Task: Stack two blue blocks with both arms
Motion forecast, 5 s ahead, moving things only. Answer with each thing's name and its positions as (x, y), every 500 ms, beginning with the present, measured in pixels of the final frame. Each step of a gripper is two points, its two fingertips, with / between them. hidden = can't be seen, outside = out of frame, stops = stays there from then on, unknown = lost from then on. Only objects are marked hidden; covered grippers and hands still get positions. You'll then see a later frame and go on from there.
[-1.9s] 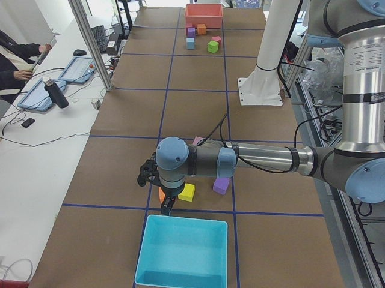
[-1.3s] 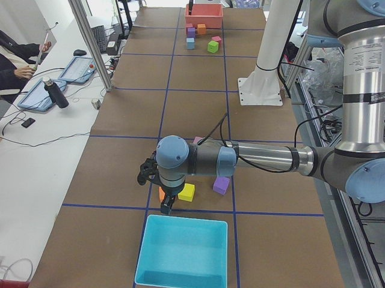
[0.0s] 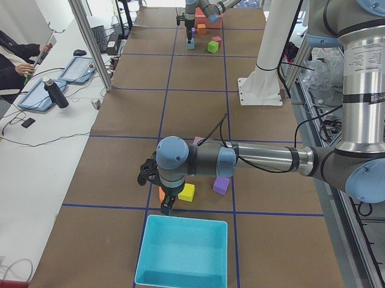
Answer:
light blue block: (190, 44) (188, 44) (186, 45) (185, 50) (187, 66) (189, 82) (191, 85) (192, 87) stops
robot's left gripper: (168, 209)/(177, 188) (169, 210)/(177, 188) (169, 210)/(178, 188) (170, 211)/(179, 189) (171, 212)/(179, 190) (172, 212)/(180, 190) (172, 212)/(180, 190) (172, 212)/(180, 190) (172, 212)/(180, 190) (169, 209)/(178, 187) (155, 196)/(166, 176)
robot's right gripper: (188, 43)/(187, 38) (191, 48)/(190, 42) (191, 49)/(190, 45) (183, 54)/(183, 50) (183, 73)/(183, 68) (189, 88)/(189, 82) (192, 92)/(192, 86) (193, 92)/(193, 86) (192, 92)/(192, 84) (182, 76)/(183, 69) (171, 50)/(171, 43)

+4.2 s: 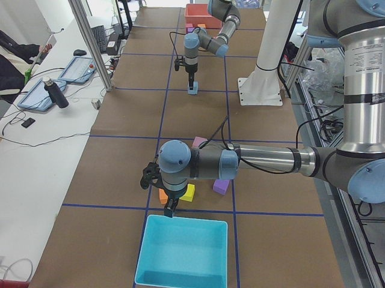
robot's left gripper: (172, 212)/(180, 190) (165, 205)/(175, 184) (151, 193)/(163, 173) (149, 190)/(163, 172) (151, 166)/(163, 150) (161, 151)/(171, 137) (166, 151)/(176, 139) (169, 154)/(179, 142) (169, 156)/(178, 144) (171, 158)/(180, 147) (171, 154)/(177, 146)
robot's right gripper: (190, 90)/(190, 81) (176, 67)/(178, 60) (171, 40)/(170, 33) (180, 16)/(177, 9) (194, 4)/outside (199, 3)/outside stops

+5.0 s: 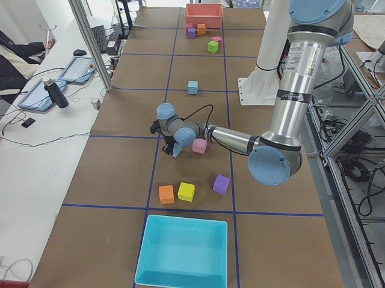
light blue block: (174, 149) (177, 120) (179, 93) (184, 88) (189, 82) (193, 78) stops
robot's left gripper: (171, 154)/(177, 147) (168, 128)/(172, 120) (179, 97)/(181, 90) (192, 82)/(193, 76) (195, 82)/(196, 77) (192, 83)/(194, 78) (192, 85)/(193, 79) (192, 85)/(193, 80) (192, 85)/(193, 80) (192, 86)/(193, 77) (190, 78)/(191, 69)

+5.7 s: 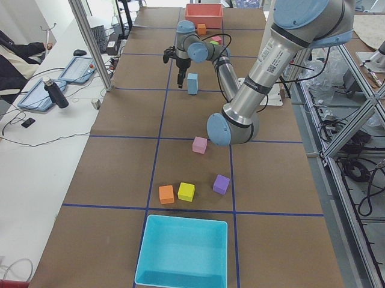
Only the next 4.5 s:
robot's left gripper: (181, 88)/(184, 78) (165, 117)/(169, 105) (157, 164)/(163, 148) (167, 197)/(171, 177) (173, 196)/(175, 175) (174, 196)/(176, 175) (176, 200)/(177, 178) stops

